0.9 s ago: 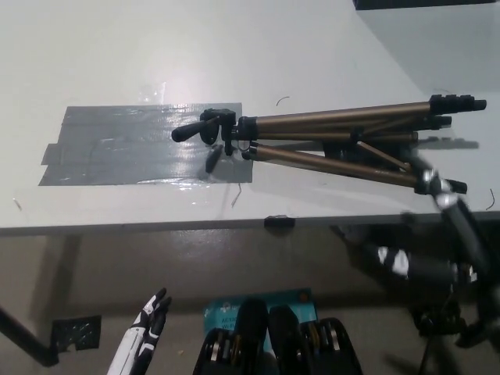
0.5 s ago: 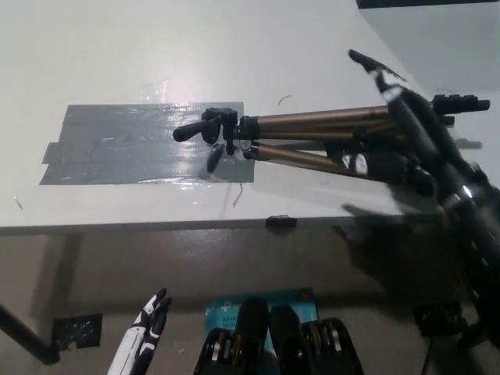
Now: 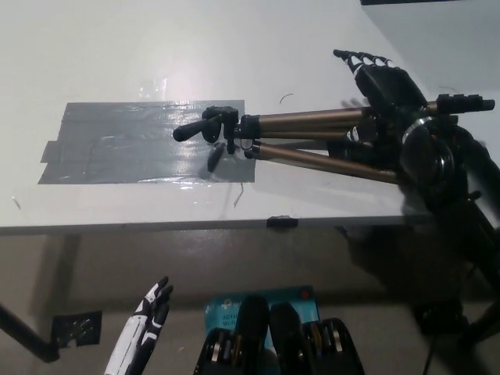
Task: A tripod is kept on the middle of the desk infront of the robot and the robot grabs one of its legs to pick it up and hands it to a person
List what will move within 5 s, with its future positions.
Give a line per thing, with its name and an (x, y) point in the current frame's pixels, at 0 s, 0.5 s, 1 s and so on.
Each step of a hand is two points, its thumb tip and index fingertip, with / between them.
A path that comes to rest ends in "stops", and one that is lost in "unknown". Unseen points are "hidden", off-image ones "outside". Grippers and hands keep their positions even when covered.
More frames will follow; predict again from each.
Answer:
bronze and black tripod: (336, 139) (336, 133) (331, 128) (328, 122) (298, 83) (262, 81) (266, 100) (270, 77) hidden hidden hidden
left robot hand: (172, 286)/(166, 277) (172, 280)/(167, 270) (172, 280)/(167, 270) (176, 277)/(171, 268) (184, 274)/(179, 262) (193, 272)/(187, 257) (196, 272)/(189, 256) (198, 270)/(192, 253) (197, 271)/(190, 254) (197, 273)/(189, 254) (187, 265)/(182, 253)
right robot hand: (344, 138)/(334, 52) (354, 131)/(348, 57) (350, 134)/(349, 94) (347, 127)/(346, 77) (332, 82)/(317, 22) (304, 74)/(281, 1) (302, 95)/(273, 28) (302, 77)/(277, 23) (300, 105)/(280, 29) (330, 147)/(309, 49) (369, 277)/(368, 175)
human hand: outside outside outside outside outside outside (255, 87)/(264, 84) (257, 55)/(268, 53) outside outside outside

